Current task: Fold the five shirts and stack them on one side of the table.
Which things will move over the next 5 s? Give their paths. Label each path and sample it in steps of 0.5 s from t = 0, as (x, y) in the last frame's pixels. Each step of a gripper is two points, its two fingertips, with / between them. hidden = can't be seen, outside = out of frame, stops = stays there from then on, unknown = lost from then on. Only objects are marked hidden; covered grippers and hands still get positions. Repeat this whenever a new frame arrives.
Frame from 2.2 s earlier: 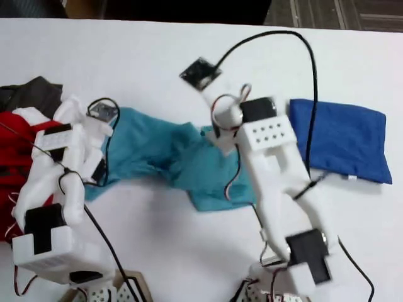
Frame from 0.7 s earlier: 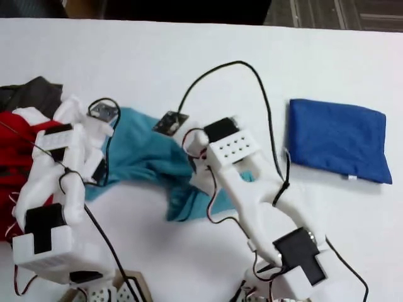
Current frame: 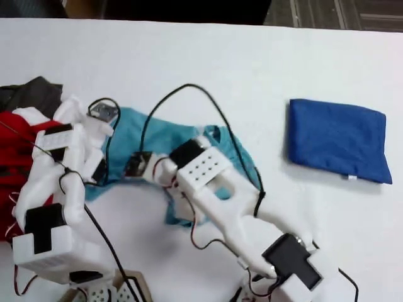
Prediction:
right gripper: (178, 194)/(187, 188) (174, 195)/(188, 187) (212, 152)/(226, 145) (220, 122)/(235, 118) (199, 166)/(216, 158) (201, 177)/(217, 169) (200, 178)/(216, 171) (198, 180)/(214, 172) (200, 186)/(211, 180) (201, 182)/(208, 177) (201, 178)/(207, 175)

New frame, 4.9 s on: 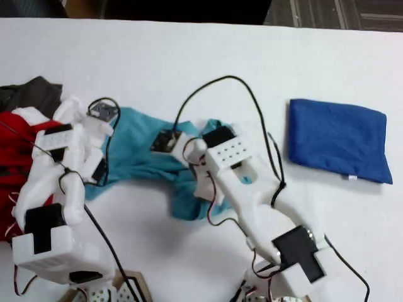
teal printed T-shirt: (176, 163) (176, 163) (176, 164) (176, 164) (176, 164) (176, 164) (176, 164) (176, 164) (177, 163) (181, 157) (191, 137)
left gripper: (95, 159)/(100, 162) (95, 159)/(100, 162) (95, 159)/(100, 162) (95, 159)/(100, 162) (95, 159)/(100, 162) (95, 159)/(100, 162) (95, 159)/(100, 162) (95, 159)/(100, 162) (97, 158)/(101, 161) (101, 135)/(106, 138) (99, 107)/(105, 111)
right gripper: (201, 179)/(207, 176) (200, 177)/(210, 171) (194, 180)/(201, 175) (196, 176)/(202, 172) (198, 177)/(207, 172) (198, 181)/(209, 175) (199, 184)/(210, 178) (202, 189)/(208, 186) (207, 177)/(212, 173) (238, 134)/(243, 131) (271, 82)/(277, 79)

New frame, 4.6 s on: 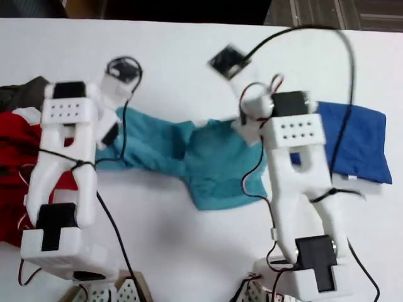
teal printed T-shirt: (181, 156) (193, 132) (205, 110) (230, 114) (240, 134) (238, 146) (239, 151) (239, 161) (224, 145) (208, 124) (201, 130)
left gripper: (102, 130)/(107, 133) (98, 102)/(104, 105) (92, 76)/(99, 81) (71, 73)/(80, 78) (48, 91)/(59, 102) (41, 108)/(52, 122) (41, 116)/(52, 130) (40, 126)/(51, 141) (63, 96)/(73, 107) (93, 64)/(101, 69) (113, 71)/(119, 75)
right gripper: (246, 124)/(251, 121) (278, 72)/(284, 69) (312, 23)/(320, 20) (361, 28)/(373, 28) (394, 51)/(400, 54) (399, 62)/(402, 66) (392, 69)/(400, 74) (390, 85)/(401, 89) (360, 52)/(369, 52) (318, 16)/(327, 13) (285, 48)/(291, 46)

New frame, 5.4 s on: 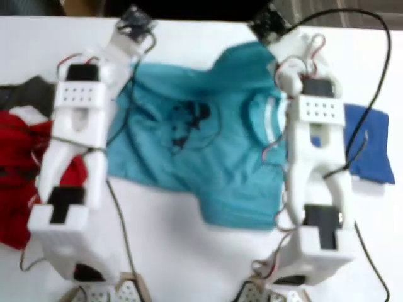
teal printed T-shirt: (201, 135) (200, 142) (200, 136) (201, 137) (201, 144) (201, 127) (207, 119) (213, 111) (217, 114) (215, 153) (215, 155)
left gripper: (121, 77)/(126, 81) (125, 89)/(130, 92) (117, 77)/(123, 81) (118, 80)/(123, 83) (125, 91)/(130, 94) (112, 64)/(118, 68) (87, 56)/(94, 61) (62, 48)/(71, 54) (37, 52)/(47, 60) (18, 97)/(29, 111) (13, 102)/(25, 118)
right gripper: (276, 64)/(281, 62) (268, 83)/(273, 81) (273, 72)/(279, 70) (273, 75)/(279, 73) (269, 87)/(275, 84) (287, 52)/(293, 50) (316, 53)/(326, 50) (346, 54)/(358, 51) (376, 65)/(388, 62) (399, 105)/(402, 102) (383, 104)/(400, 98)

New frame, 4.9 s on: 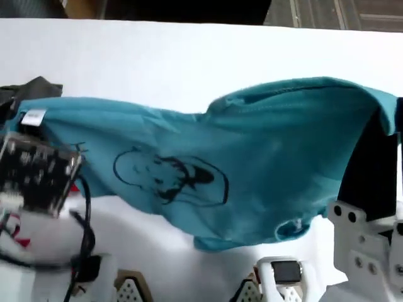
teal printed T-shirt: (215, 155) (213, 153) (211, 151) (207, 158) (202, 180) (203, 166) (194, 135) (190, 138) (190, 146) (190, 154) (192, 164)
left gripper: (14, 102)/(26, 118) (9, 102)/(20, 117) (3, 103)/(14, 117) (0, 110)/(10, 124) (0, 126)/(10, 140) (20, 102)/(33, 112) (85, 70)/(93, 74) (103, 69)/(109, 73) (113, 78)/(119, 82) (124, 87)/(129, 91) (116, 114)/(121, 117)
right gripper: (383, 105)/(400, 99) (385, 100)/(401, 94) (387, 95)/(402, 89) (389, 105)/(402, 99) (390, 136)/(402, 132) (367, 101)/(382, 95) (316, 46)/(326, 42) (296, 52)/(304, 48) (285, 72)/(292, 69) (275, 93)/(280, 91) (279, 120)/(285, 118)

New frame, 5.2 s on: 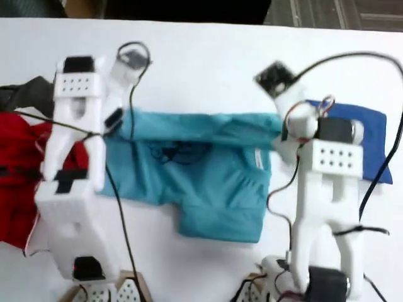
teal printed T-shirt: (192, 168) (192, 174) (192, 177) (192, 178) (192, 178) (191, 179) (190, 178) stops
red shirt: (35, 173) (35, 173) (35, 173) (35, 173) (35, 173) (35, 173) (35, 173) (33, 176) (17, 190) (12, 197) (13, 198)
dark grey shirt: (31, 100) (31, 100) (31, 100) (31, 100) (31, 100) (31, 100) (31, 100) (20, 105) (8, 107) hidden (4, 107)
white shirt: (55, 117) (55, 117) (55, 117) (55, 117) (55, 117) (55, 117) (55, 117) (42, 121) (18, 138) hidden hidden
left gripper: (113, 125)/(118, 128) (109, 172)/(114, 175) (100, 175)/(106, 177) (96, 162)/(106, 167) (92, 149)/(106, 157) (108, 141)/(123, 149) (107, 130)/(118, 137) (72, 135)/(83, 141) (21, 147)/(26, 151) (28, 136)/(35, 140) (76, 124)/(88, 129)
right gripper: (281, 131)/(286, 128) (271, 191)/(276, 189) (270, 209)/(276, 208) (274, 209)/(283, 206) (277, 208)/(289, 204) (264, 173)/(280, 168) (252, 144)/(268, 139) (250, 139)/(266, 134) (252, 138)/(261, 135) stops

